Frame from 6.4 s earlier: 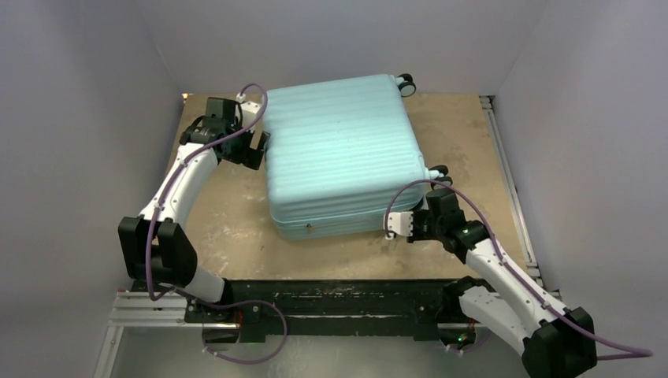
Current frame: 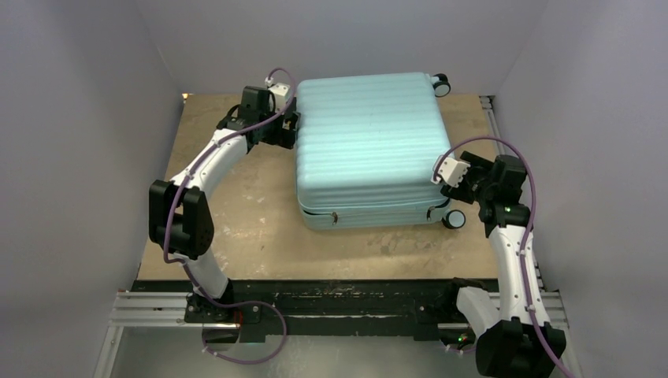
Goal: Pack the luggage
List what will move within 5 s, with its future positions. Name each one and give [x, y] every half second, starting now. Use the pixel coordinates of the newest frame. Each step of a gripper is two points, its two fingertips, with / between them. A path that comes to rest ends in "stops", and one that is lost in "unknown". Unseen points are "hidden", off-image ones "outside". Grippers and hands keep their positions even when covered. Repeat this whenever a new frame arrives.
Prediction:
robot's left gripper: [267, 132]/[295, 141] [263, 129]/[293, 136] [261, 130]/[291, 136] [260, 127]/[290, 134] [267, 132]/[295, 142] [260, 140]/[287, 152] [218, 98]/[251, 111] [192, 88]/[228, 104] [203, 108]/[237, 123] [234, 122]/[264, 138] [252, 131]/[280, 145]
robot's right gripper: [459, 179]/[472, 159] [460, 180]/[473, 159] [461, 181]/[473, 159] [463, 193]/[471, 169] [479, 185]/[492, 151] [444, 185]/[450, 163] [404, 224]/[402, 197] [401, 247]/[398, 234] [413, 239]/[413, 233] [438, 224]/[439, 220] [461, 204]/[464, 197]

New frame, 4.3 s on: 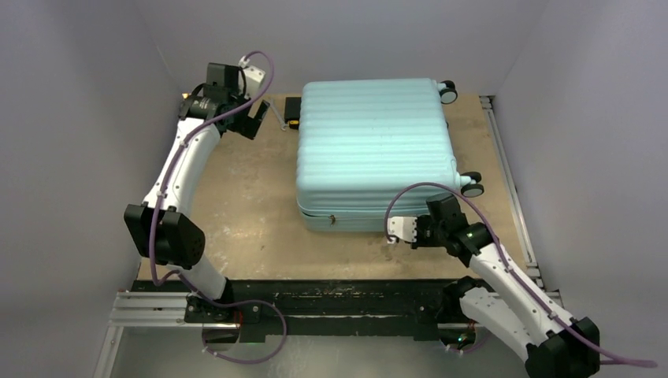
robot's left gripper: [220, 114]/[252, 129] [243, 128]/[271, 143] [263, 143]/[289, 156] [268, 146]/[295, 156] [268, 149]/[294, 157] stops
robot's right gripper: [422, 230]/[422, 226] [457, 211]/[458, 207] [462, 202]/[470, 188] [445, 210]/[455, 194] [449, 198]/[462, 187] [449, 205]/[461, 193] [451, 205]/[461, 194] [455, 200]/[460, 197] [459, 189]/[468, 184] [452, 196]/[465, 187] [450, 193]/[456, 189]

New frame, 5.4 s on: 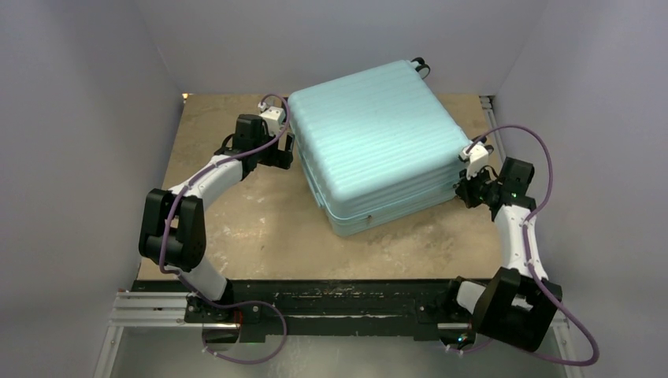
robot's left gripper: [265, 151]/[292, 158] [262, 143]/[290, 152] [291, 142]/[316, 159] [276, 150]/[299, 155] [282, 152]/[285, 151] [298, 139]/[298, 139] [298, 134]/[298, 134] [296, 125]/[296, 125] [306, 129]/[307, 129] [303, 125]/[304, 125] [268, 114]/[284, 113]
robot's right gripper: [458, 190]/[459, 190] [473, 183]/[473, 183] stops

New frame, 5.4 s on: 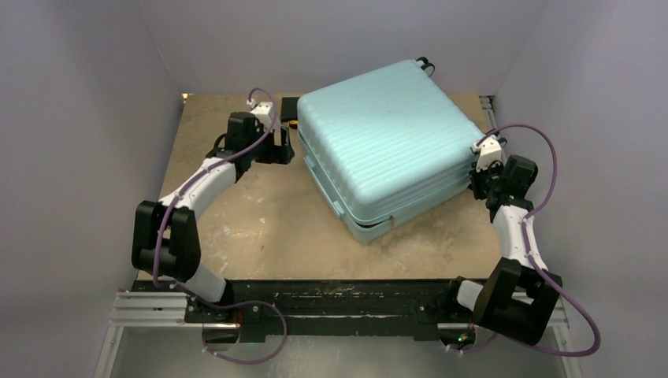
robot's left gripper: [268, 150]/[293, 153] [301, 157]/[324, 165] [302, 159]/[323, 167] [307, 170]/[324, 179] [311, 172]/[325, 177] [318, 169]/[320, 169] [314, 170]/[316, 170] [313, 169]/[316, 170] [288, 186]/[289, 186] [274, 129]/[298, 140] [254, 77]/[283, 102]
robot's right gripper: [474, 180]/[474, 180] [474, 180]/[474, 180] [474, 180]/[474, 180] [474, 180]/[474, 180] [474, 180]/[474, 180] [476, 179]/[476, 179] [484, 181]/[484, 181] [487, 177]/[487, 177] [493, 165]/[493, 165] stops

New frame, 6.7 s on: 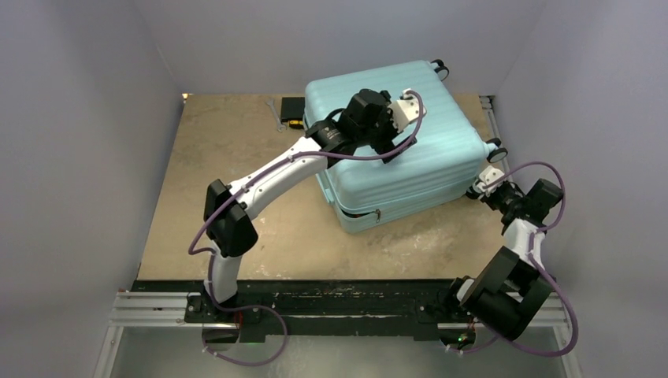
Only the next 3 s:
robot's left gripper: [385, 119]/[401, 148] [393, 128]/[405, 147] [403, 143]/[405, 147] [405, 147]/[405, 148] [405, 146]/[406, 148] [397, 142]/[401, 151] [368, 131]/[383, 158]
robot's right gripper: [476, 180]/[476, 180] [476, 179]/[476, 179] [478, 179]/[478, 179] [492, 184]/[492, 184] [497, 191]/[505, 189] [506, 178]/[522, 176] [539, 145]/[556, 148]

